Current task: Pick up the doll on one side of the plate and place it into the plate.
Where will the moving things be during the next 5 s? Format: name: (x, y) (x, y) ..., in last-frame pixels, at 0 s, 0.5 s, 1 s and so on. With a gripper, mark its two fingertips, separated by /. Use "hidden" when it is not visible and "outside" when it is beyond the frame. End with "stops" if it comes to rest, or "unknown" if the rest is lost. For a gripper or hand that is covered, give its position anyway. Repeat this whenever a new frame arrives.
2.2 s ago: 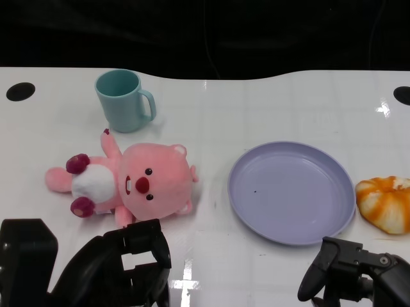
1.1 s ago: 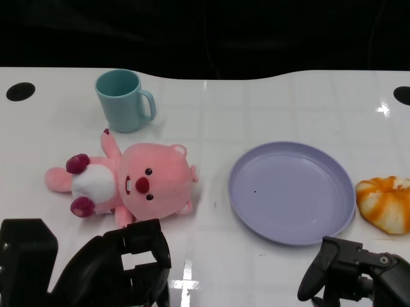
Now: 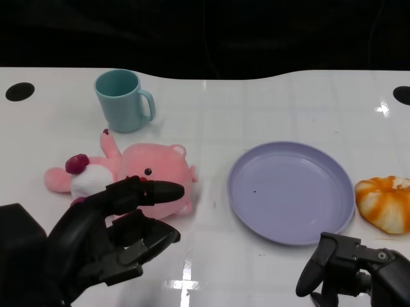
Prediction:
pink plush doll: (127, 181) (127, 181) (127, 181) (127, 181) (127, 181) (127, 176) (128, 175) (129, 177) (136, 182) (160, 178) (195, 170)
left gripper: (177, 233)/(184, 191) (151, 220)/(159, 157) (128, 209)/(136, 128) (118, 206)/(129, 128) (110, 205)/(126, 148) (111, 199)/(120, 158) (112, 196)/(121, 159) (114, 196)/(123, 161) (125, 199)/(133, 163) (150, 195)/(158, 157) (185, 185)/(193, 146)
right gripper: (311, 294)/(299, 294) (311, 293)/(299, 293) (312, 292)/(300, 292) (312, 292)/(300, 293) (310, 297)/(298, 298) (308, 300)/(295, 301) (309, 302)/(296, 303) (308, 304)/(295, 304) (307, 298)/(294, 299) stops

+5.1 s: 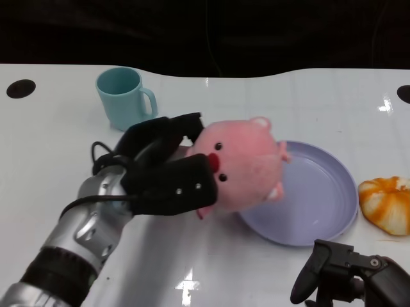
pink plush doll: (202, 168) (258, 165) (285, 165) (282, 168) stops
left gripper: (192, 184)/(200, 143) (244, 179)/(252, 141) (270, 179)/(277, 142) (273, 189)/(287, 129) (272, 187)/(292, 107) (271, 185)/(284, 96) (249, 202)/(260, 110) (215, 223)/(225, 152) (175, 226)/(197, 218) (166, 258)/(172, 255) (164, 262)/(169, 259)
right gripper: (306, 301)/(293, 302) (300, 305)/(288, 305) (295, 306)/(282, 306) (298, 306)/(285, 306) (302, 304)/(289, 304) (304, 302)/(292, 303) (306, 302)/(294, 304) (306, 301)/(293, 303) (306, 302)/(293, 303) (309, 302)/(297, 303) (311, 303)/(299, 304)

